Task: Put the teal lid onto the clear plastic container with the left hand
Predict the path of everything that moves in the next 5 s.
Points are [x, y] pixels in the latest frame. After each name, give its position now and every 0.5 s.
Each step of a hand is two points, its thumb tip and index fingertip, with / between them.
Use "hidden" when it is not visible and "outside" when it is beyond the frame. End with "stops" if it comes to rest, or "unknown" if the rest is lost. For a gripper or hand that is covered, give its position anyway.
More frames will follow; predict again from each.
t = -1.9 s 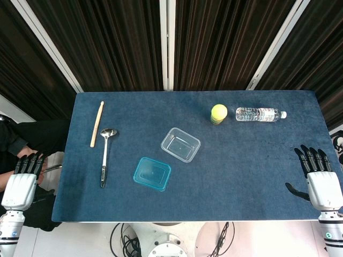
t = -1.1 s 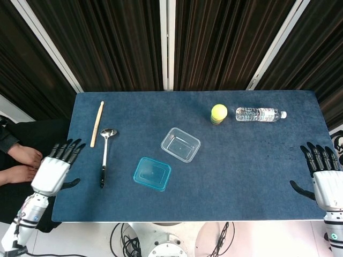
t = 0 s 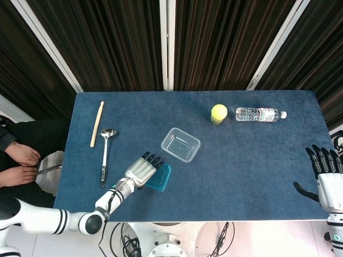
teal plastic lid: [152, 173] [154, 171] [154, 170] [155, 169] [154, 170] [165, 160] [181, 148] [184, 147] [182, 144] [179, 142] [179, 141]
left robot hand: [141, 188]/[163, 163] [141, 187]/[160, 160] [143, 184]/[160, 157] [144, 182]/[161, 155] [143, 182]/[161, 155] [151, 171]/[174, 144] [166, 156]/[192, 134] [171, 152]/[198, 134] [169, 149]/[196, 132] [166, 148]/[192, 129] [166, 147]/[192, 129]
right robot hand: [294, 183]/[307, 148] [296, 184]/[309, 149] [297, 184]/[310, 150] [297, 184]/[310, 150] [296, 183]/[309, 150] [296, 184]/[309, 150] [299, 185]/[314, 150] [301, 184]/[316, 149] [302, 184]/[317, 149] [302, 185]/[318, 150] [303, 186]/[319, 151]
human hand on the left: [30, 167]/[36, 169] [28, 168]/[34, 170] [27, 168]/[34, 170] [27, 168]/[33, 170] [27, 168]/[33, 170] [26, 168]/[33, 170] [27, 168]/[33, 170] [27, 168]/[33, 170] [25, 167]/[31, 169] stops

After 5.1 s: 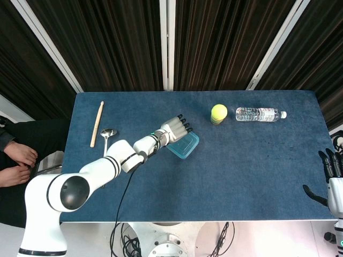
left robot hand: [167, 147]/[192, 129] [166, 148]/[192, 129] [169, 150]/[194, 128] [168, 156]/[190, 131] [168, 159]/[190, 135] [168, 161]/[189, 136] [162, 163]/[183, 135] [154, 167]/[174, 140] [155, 170]/[175, 143] [157, 178]/[180, 152] [157, 178]/[181, 153]

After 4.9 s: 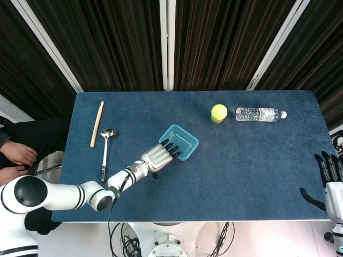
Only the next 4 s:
left robot hand: [157, 178]/[181, 153] [156, 178]/[182, 153] [156, 178]/[182, 153] [154, 176]/[182, 153] [155, 176]/[182, 153] [158, 178]/[187, 156] [158, 178]/[186, 155] [144, 159]/[161, 127] [86, 153]/[75, 119]
right robot hand: [300, 188]/[315, 155] [300, 188]/[315, 154] [300, 188]/[315, 154] [300, 188]/[315, 155] [301, 189]/[316, 155] [302, 189]/[317, 155] [302, 189]/[317, 155] [300, 186]/[314, 152] [293, 183]/[305, 149]

